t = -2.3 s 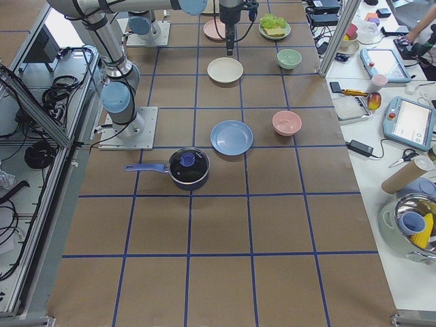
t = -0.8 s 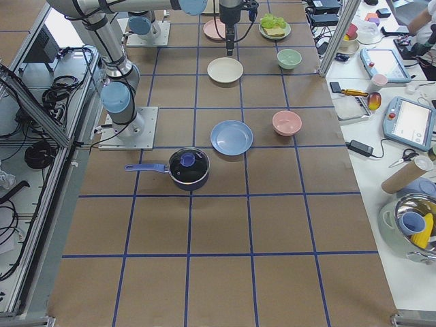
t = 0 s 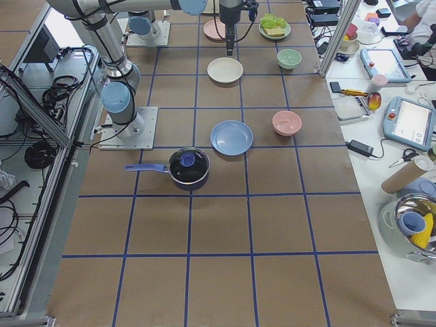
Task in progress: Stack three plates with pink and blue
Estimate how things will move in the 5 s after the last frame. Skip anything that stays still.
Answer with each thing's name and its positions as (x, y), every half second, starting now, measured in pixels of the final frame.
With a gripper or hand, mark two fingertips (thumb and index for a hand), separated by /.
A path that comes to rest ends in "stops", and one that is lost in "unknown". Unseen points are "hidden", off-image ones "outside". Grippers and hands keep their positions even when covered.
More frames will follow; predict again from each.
person's hand: (407, 29)/(405, 27) (405, 35)/(402, 33) (403, 40)/(398, 40) stops
robot's left gripper: outside outside outside outside outside outside outside/(235, 3) (231, 4)/(231, 15) (227, 15)/(227, 25) (222, 23)/(222, 32) (219, 28)/(219, 36)

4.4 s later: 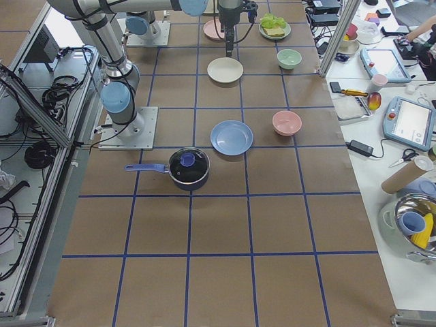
pink plate: (219, 30) (219, 30) (219, 30) (219, 30) (219, 30) (219, 29) (220, 27) (224, 29) (229, 32) (232, 36) (228, 47)
robot's left gripper: (223, 22)/(223, 31) (219, 27)/(220, 36) (218, 28)/(218, 37) (218, 30)/(219, 39) (220, 33)/(220, 40) (221, 35)/(221, 40) (221, 36)/(221, 37) (223, 36)/(223, 37) (230, 39)/(230, 40) (228, 49)/(228, 49) (222, 60)/(221, 60)

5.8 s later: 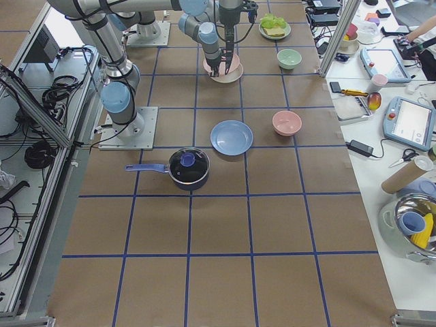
robot's left gripper: (218, 74)/(218, 74) (219, 79)/(219, 79) (220, 77)/(220, 77) (221, 76)/(221, 76) (223, 76)/(222, 77) (228, 70)/(226, 78) (234, 57)/(232, 67) (243, 34)/(239, 48) (247, 13)/(244, 26) outside/(246, 7) outside
robot's right gripper: (228, 42)/(229, 56) (229, 43)/(230, 56) (231, 45)/(232, 59) (236, 63)/(238, 78) (240, 78)/(244, 94) (242, 101)/(246, 119) (243, 132)/(246, 150) (237, 145)/(241, 162) (234, 152)/(236, 160) (233, 154)/(233, 156) (236, 149)/(236, 150)

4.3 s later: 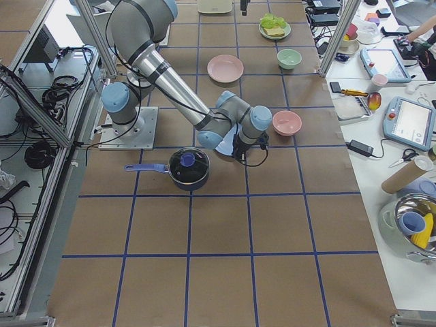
blue plate: (232, 138) (233, 132) (236, 121) (239, 96) (234, 84) (229, 74) (225, 66) stops
robot's left gripper: (248, 2)/(245, 14) outside/(247, 0) outside outside outside outside outside outside outside stops
robot's right gripper: (233, 155)/(233, 157) (233, 153)/(233, 154) (242, 138)/(242, 139) (246, 113)/(246, 113) (242, 82)/(242, 82) (234, 75)/(234, 75) (229, 76)/(229, 76) (234, 68)/(236, 78) (256, 50)/(261, 63) (261, 37)/(265, 51) (249, 37)/(253, 51)

